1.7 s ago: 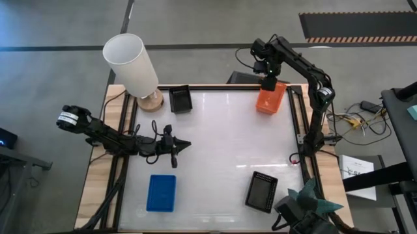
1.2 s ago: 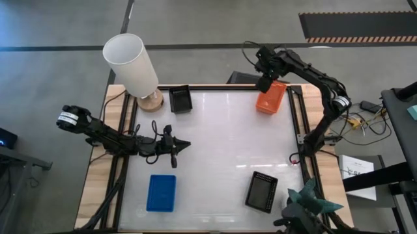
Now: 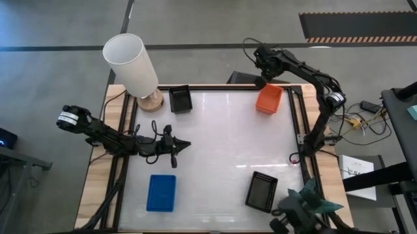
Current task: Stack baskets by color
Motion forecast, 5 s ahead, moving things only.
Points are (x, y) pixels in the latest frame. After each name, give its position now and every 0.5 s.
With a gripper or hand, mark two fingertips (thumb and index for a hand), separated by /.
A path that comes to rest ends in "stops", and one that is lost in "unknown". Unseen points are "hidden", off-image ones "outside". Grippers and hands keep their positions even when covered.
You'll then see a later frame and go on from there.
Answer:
black perforated basket: (261, 192) (261, 192) (261, 192) (259, 190) (245, 184) (221, 165) (202, 151) (197, 149) stops
robot's left gripper: (191, 143)/(191, 143) (191, 144)/(191, 144) (191, 144)/(191, 145) (191, 144)/(191, 145) (191, 144)/(191, 145) (191, 144)/(191, 145) (191, 144)/(191, 145) (191, 148)/(191, 149) (194, 147)/(194, 148) (196, 135)/(197, 137) (201, 129)/(202, 135)
robot's right gripper: (268, 75)/(268, 75) (258, 100)/(259, 100) (260, 154)/(261, 149) (259, 178)/(260, 172) (252, 177)/(252, 176) (213, 147)/(213, 147) (194, 134)/(193, 133) (204, 130)/(204, 130) (217, 129)/(217, 129) (230, 132)/(230, 132) (231, 133)/(231, 133)

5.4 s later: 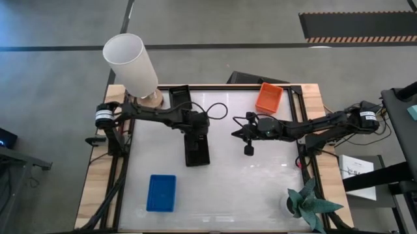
black perforated basket: (197, 150) (188, 124) (183, 102) stops
human hand: outside outside (154, 232)/(148, 227) (152, 228)/(147, 222) (151, 223)/(147, 217) (154, 221)/(149, 214) (156, 223)/(155, 216) (155, 224)/(158, 215) (154, 225)/(156, 218) (154, 227)/(155, 221) outside
robot's left gripper: (199, 134)/(199, 135) (190, 110)/(190, 110) (180, 84)/(180, 84) (176, 78)/(176, 78) (177, 82)/(177, 82) (178, 80)/(178, 85) (185, 79)/(185, 80) (186, 79)/(186, 79) (183, 86)/(183, 86) (186, 86)/(186, 86) (191, 87)/(191, 87)

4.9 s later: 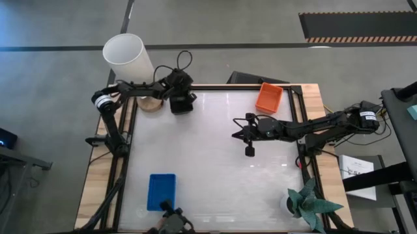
robot's left gripper: (191, 85)/(191, 85) (190, 84)/(190, 84) (183, 94)/(184, 95) (178, 95)/(179, 96) (190, 94)/(190, 94) (193, 99)/(193, 99) (191, 119)/(191, 119) (173, 123)/(173, 123) (162, 120)/(162, 121) stops
robot's right gripper: (231, 135)/(231, 135) (231, 135)/(231, 135) (231, 135)/(231, 135) (231, 135)/(231, 135) (231, 135)/(231, 135) (234, 135)/(234, 135) (254, 128)/(254, 128) (266, 124)/(266, 124) (264, 125)/(264, 125) (263, 125)/(263, 125) (262, 133)/(262, 133)

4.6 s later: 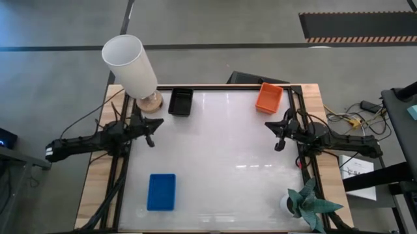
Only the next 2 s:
robot's right gripper: (263, 125)/(263, 125) (262, 141)/(262, 141) (265, 157)/(265, 157) (265, 157)/(265, 157) (267, 146)/(267, 146)

